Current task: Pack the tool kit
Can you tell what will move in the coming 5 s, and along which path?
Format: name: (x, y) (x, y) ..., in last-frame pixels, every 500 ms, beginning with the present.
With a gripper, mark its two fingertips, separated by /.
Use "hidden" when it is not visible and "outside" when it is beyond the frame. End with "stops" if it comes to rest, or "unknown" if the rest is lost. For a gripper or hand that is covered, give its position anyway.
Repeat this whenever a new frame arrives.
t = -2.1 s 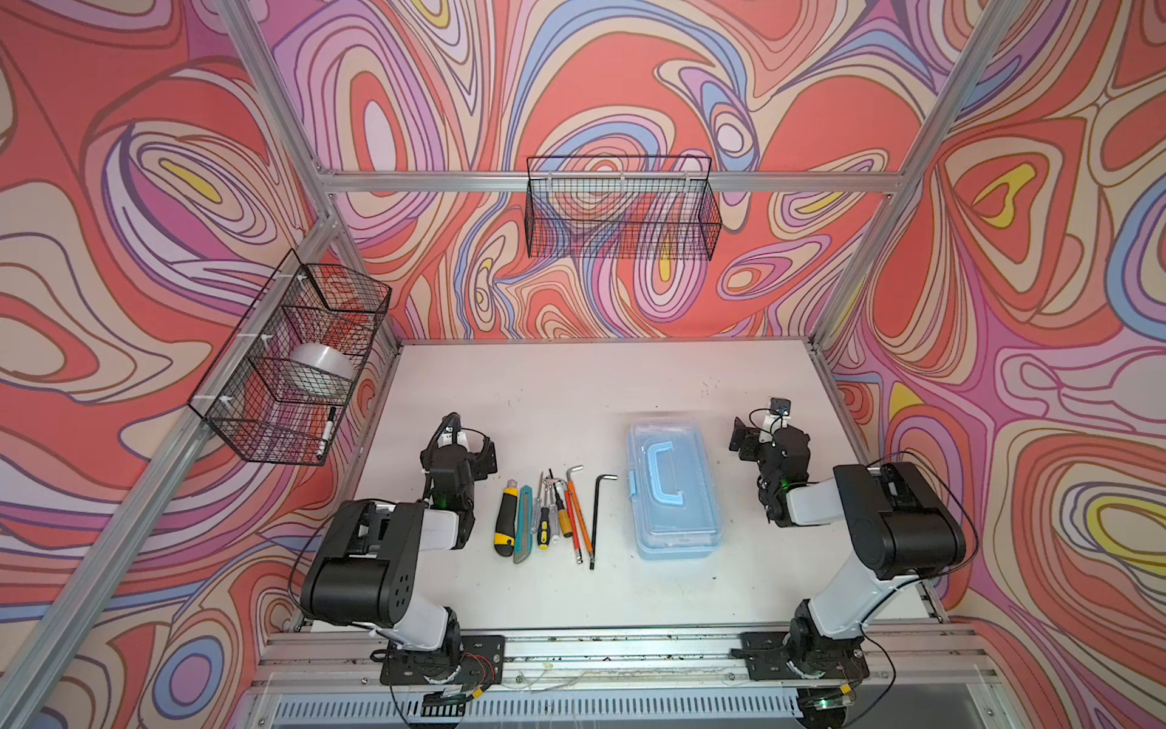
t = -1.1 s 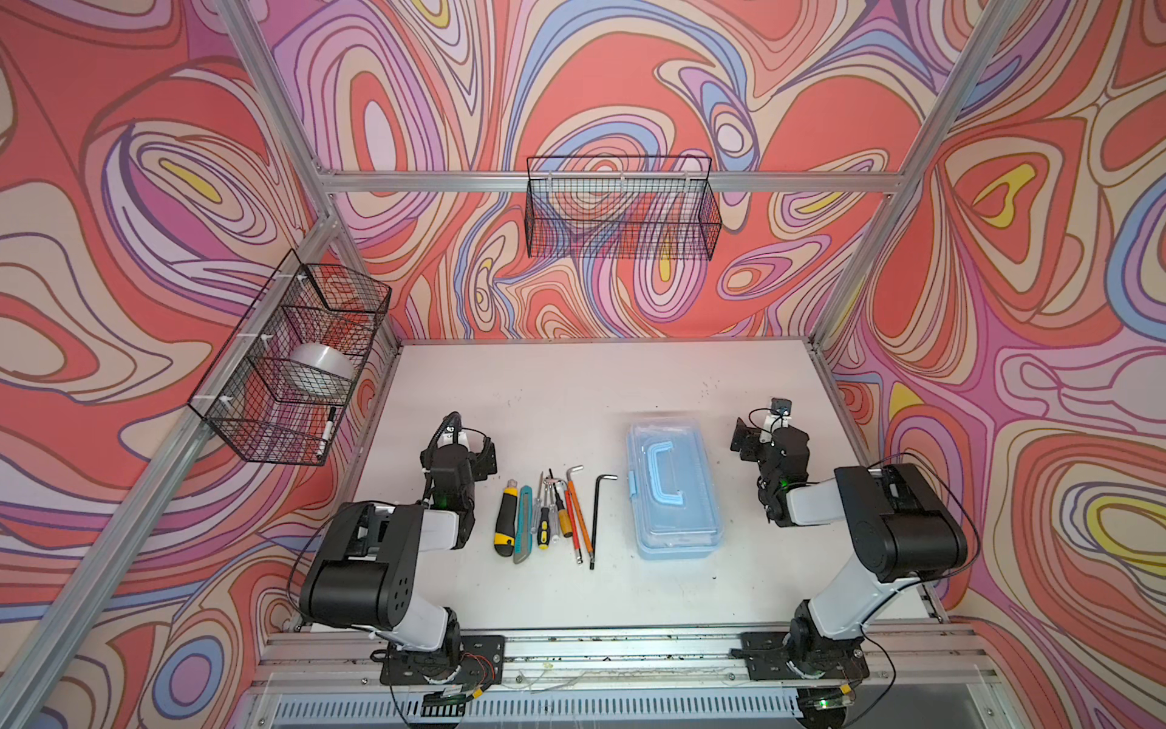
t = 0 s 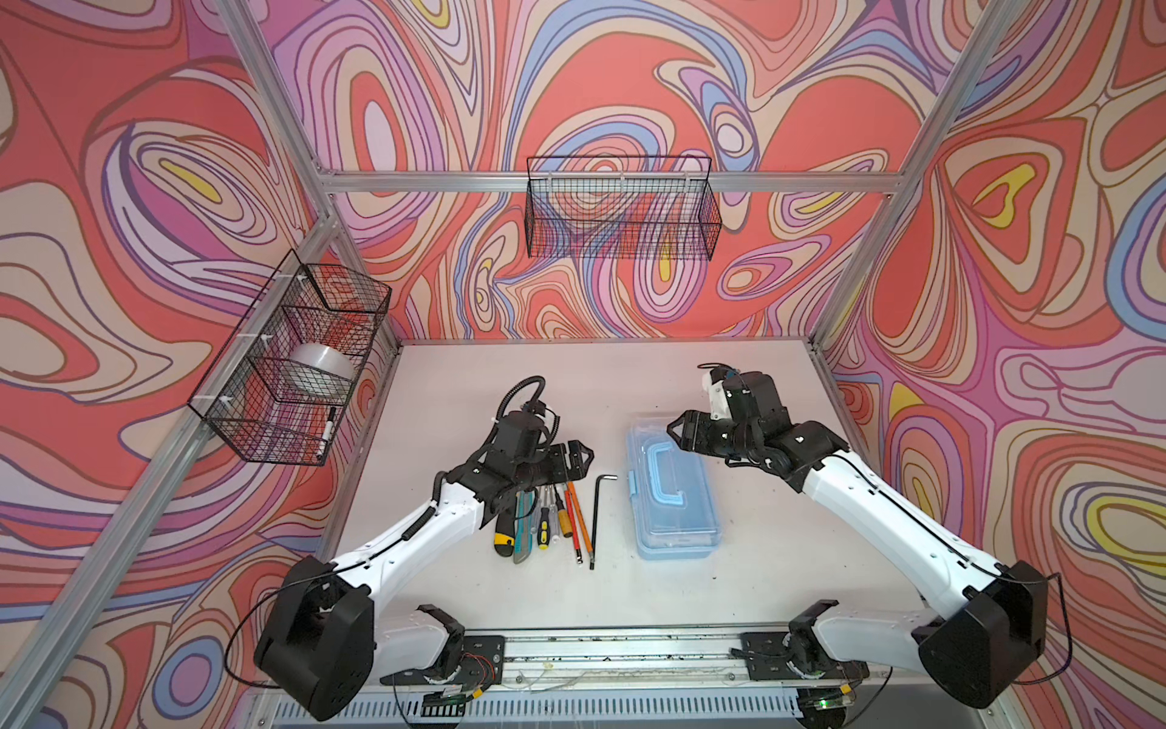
blue plastic toolbox with clear lid: (672, 490) (672, 490) (672, 490) (672, 489) (676, 486) (681, 479) (681, 469) stops
robot's left gripper: (556, 462)/(591, 456) (583, 483)/(615, 477) (595, 477)/(626, 471) (601, 480)/(632, 474) (606, 472)/(636, 467) (604, 463)/(636, 458) (589, 454)/(618, 446) (613, 449)/(632, 440) (624, 465)/(636, 452) (637, 462)/(647, 450) (637, 455)/(645, 442)
robot's right gripper: (668, 429)/(691, 434) (648, 467)/(669, 472) (639, 470)/(659, 477) (640, 463)/(654, 472) (646, 460)/(652, 465) (659, 451)/(662, 454) (662, 440)/(664, 443) stops

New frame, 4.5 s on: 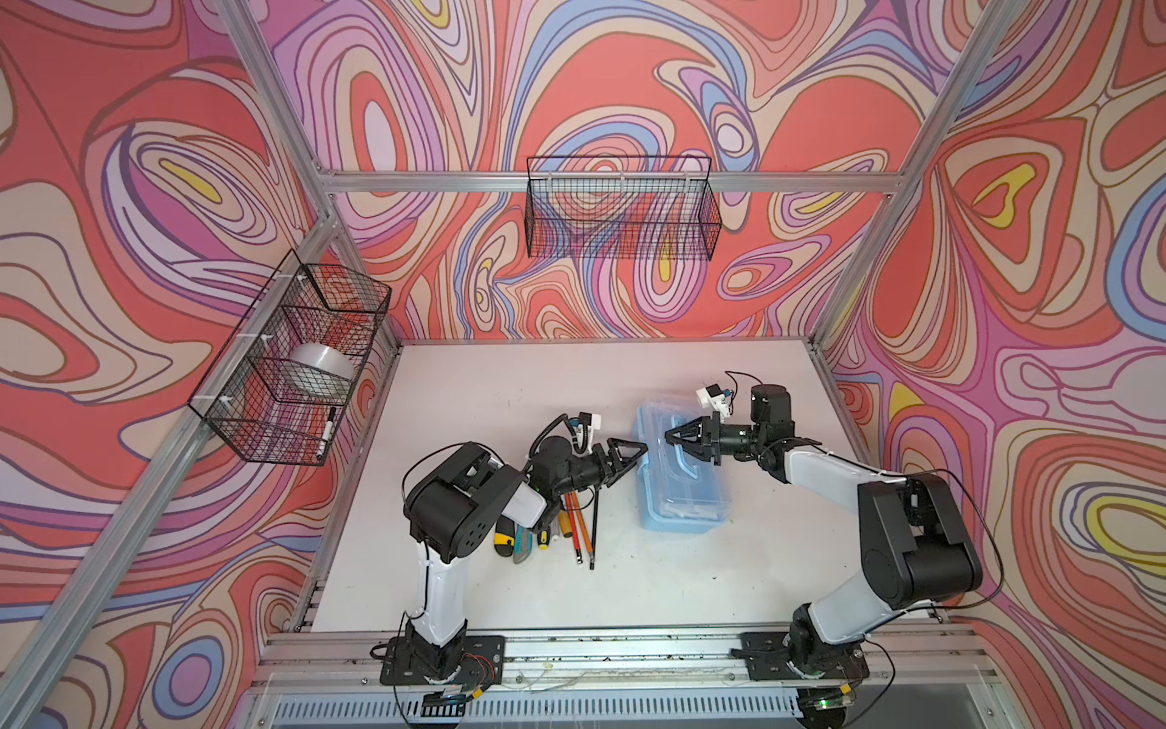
robot's left gripper: (637, 462)/(647, 450) (637, 455)/(645, 442) (630, 449)/(637, 439) (629, 460)/(638, 448) (636, 450)/(643, 438) (634, 452)/(643, 437) (631, 439)/(638, 425) (596, 427)/(605, 412) (603, 421)/(621, 407) (616, 419)/(636, 405) (637, 412)/(656, 399)

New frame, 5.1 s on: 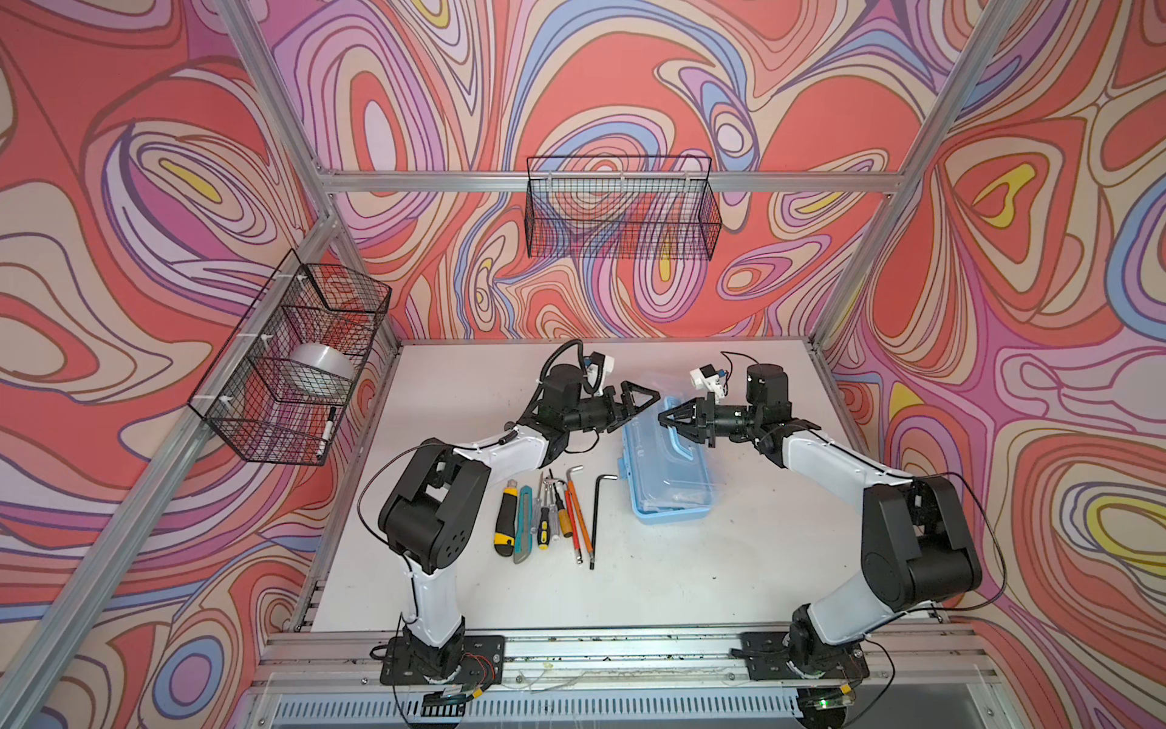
blue plastic toolbox with clear lid: (667, 459) (661, 463) (665, 462) (674, 459) (693, 461) stops
robot's left gripper: (641, 411)/(660, 398) (647, 409)/(666, 396) (667, 399)/(686, 387) (703, 391)/(725, 381) (721, 395)/(745, 385) (647, 388)/(680, 383) (579, 469)/(611, 471) (575, 497)/(592, 497) (591, 503)/(600, 503) stops
robot's right gripper: (659, 417)/(660, 420) (663, 413)/(669, 423) (684, 410)/(703, 422) (743, 399)/(776, 410) (750, 411)/(784, 422) (729, 411)/(757, 418) (669, 459)/(690, 460) (666, 475)/(685, 476) stops

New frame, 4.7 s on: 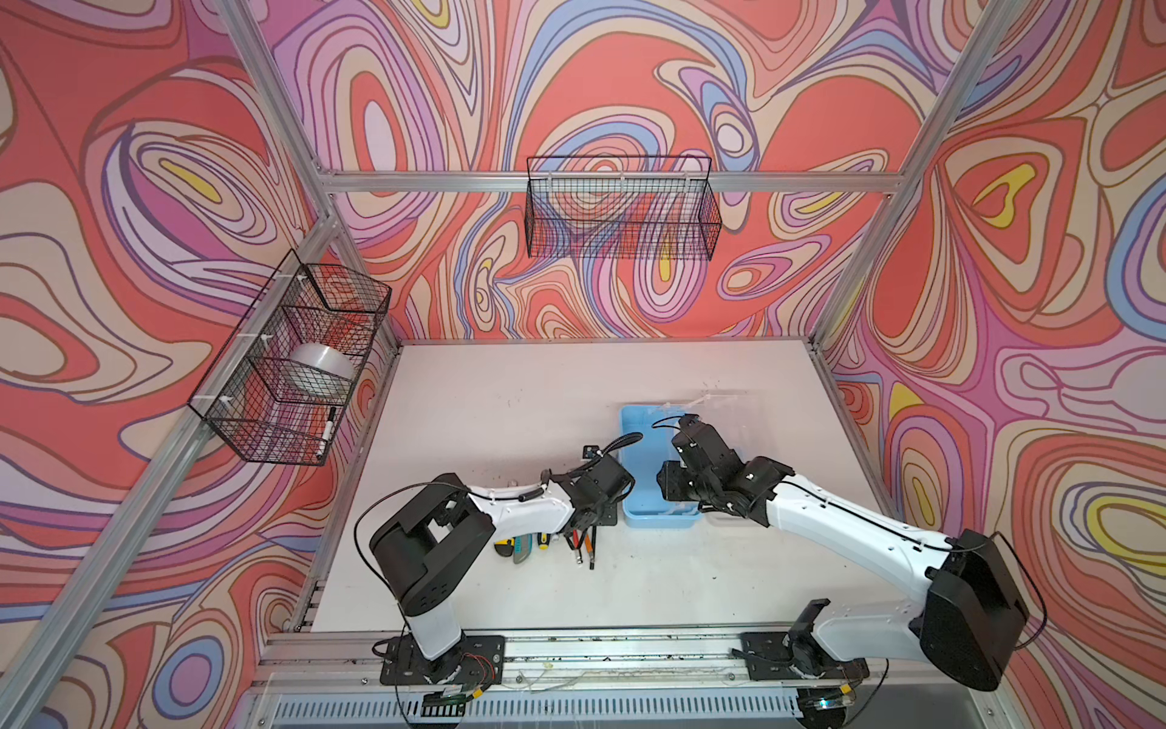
black hex key: (596, 518) (593, 514) (588, 511) (585, 502) (599, 475) (625, 458) (644, 465) stops
robot's left gripper: (594, 506)/(601, 506) (593, 504)/(595, 504) (584, 498)/(586, 498) (582, 491)/(584, 491) (585, 461)/(587, 461) (639, 436)/(641, 436) (644, 449)/(646, 448) (644, 453)/(648, 453) (641, 450)/(655, 448) (601, 440)/(618, 439) (567, 487)/(578, 486)
robot's right gripper: (658, 477)/(676, 477) (660, 473)/(678, 474) (667, 466)/(684, 467) (671, 461)/(688, 463) (675, 456)/(693, 459) (691, 445)/(708, 448) (696, 449)/(714, 453) (696, 450)/(714, 454) (694, 443)/(712, 447) (688, 432)/(708, 435) (671, 446)/(684, 447)

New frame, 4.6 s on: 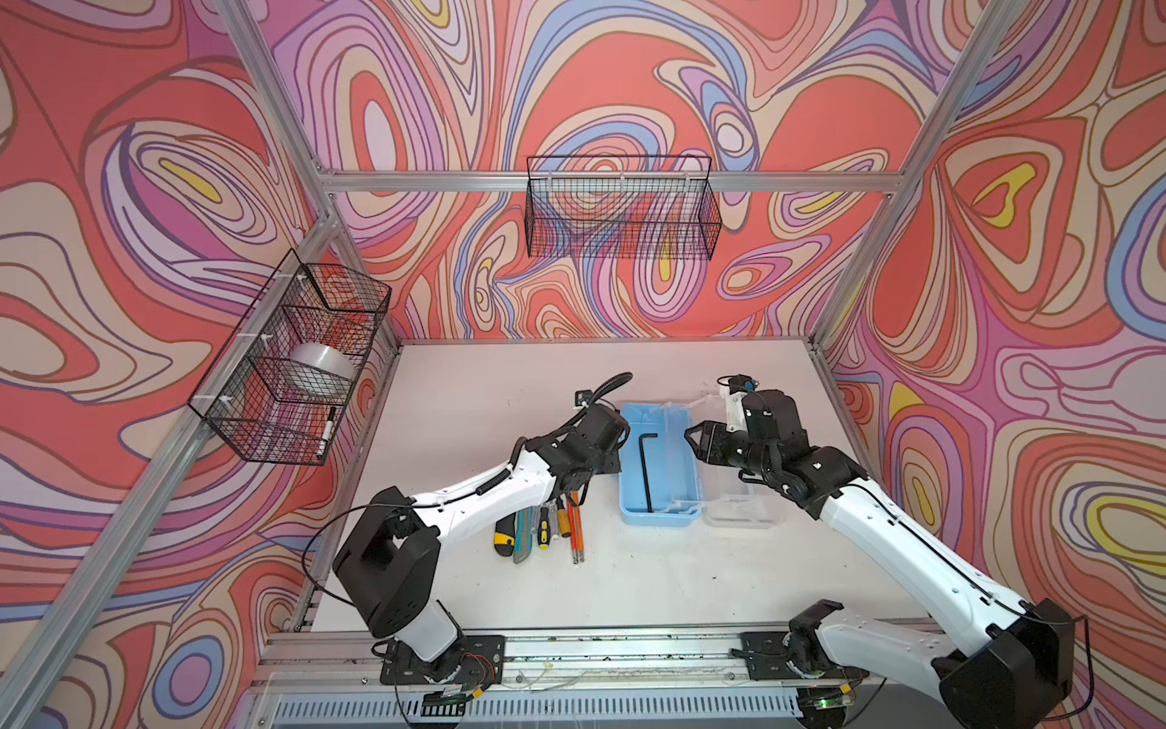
orange hex key: (576, 516) (576, 516) (576, 516) (576, 516) (576, 516) (580, 514) (578, 506) (597, 475) (632, 460) (643, 464) (640, 470)
robot's left gripper: (591, 452)/(607, 450) (568, 488)/(578, 487) (576, 501)/(584, 500) (576, 501)/(585, 500) (574, 499)/(583, 498) (578, 501)/(581, 501) (576, 493)/(578, 493) (602, 445)/(604, 445) (633, 439)/(635, 439) (641, 446)/(642, 446) (636, 452)/(640, 452)
robot's right gripper: (685, 434)/(704, 436) (671, 445)/(684, 446) (669, 446)/(683, 447) (668, 446)/(681, 448) (666, 448)/(680, 450) (665, 450)/(679, 451) (667, 449)/(681, 450) (681, 438)/(695, 439) (692, 436)/(707, 438) stops

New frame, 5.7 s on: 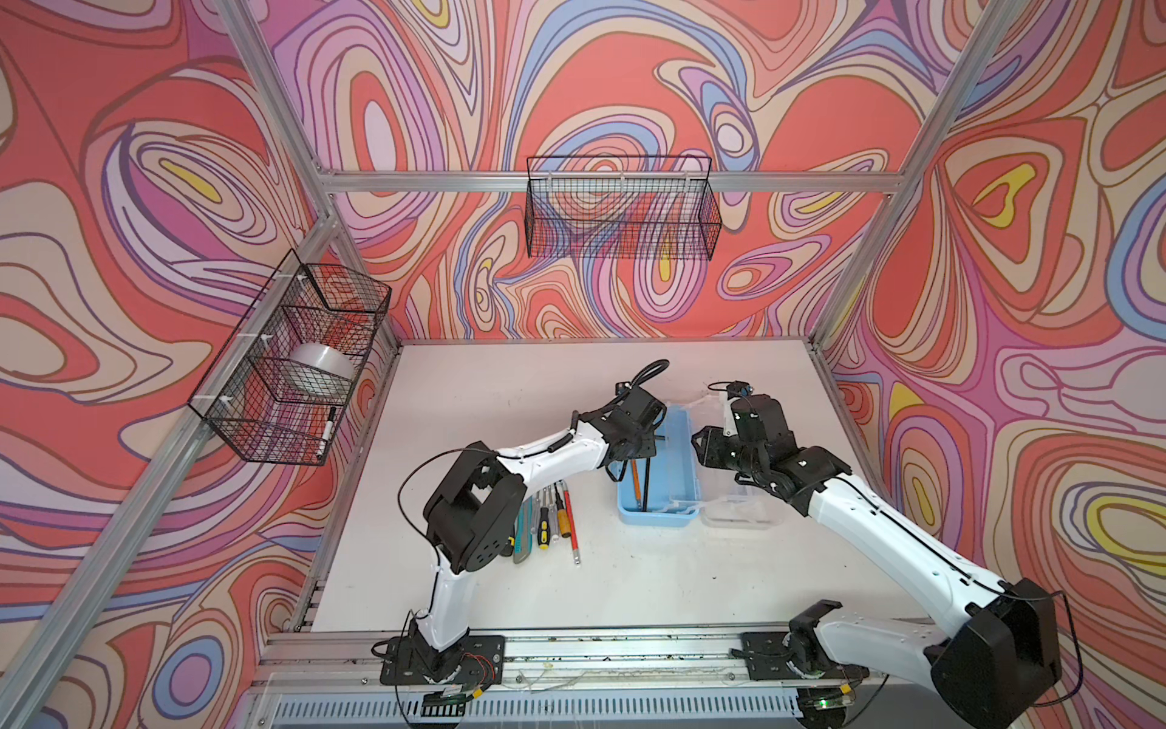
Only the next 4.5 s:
robot's left gripper: (629, 441)/(645, 440) (580, 433)/(605, 433) (548, 485)/(563, 482) (564, 495)/(574, 493) (567, 500)/(575, 499) (582, 487)/(585, 486) (584, 489)/(591, 488) (585, 495)/(591, 494) (585, 495)/(589, 494) (572, 477)/(575, 477)
robot's right gripper: (694, 438)/(710, 440) (683, 427)/(700, 428) (663, 446)/(678, 446) stops

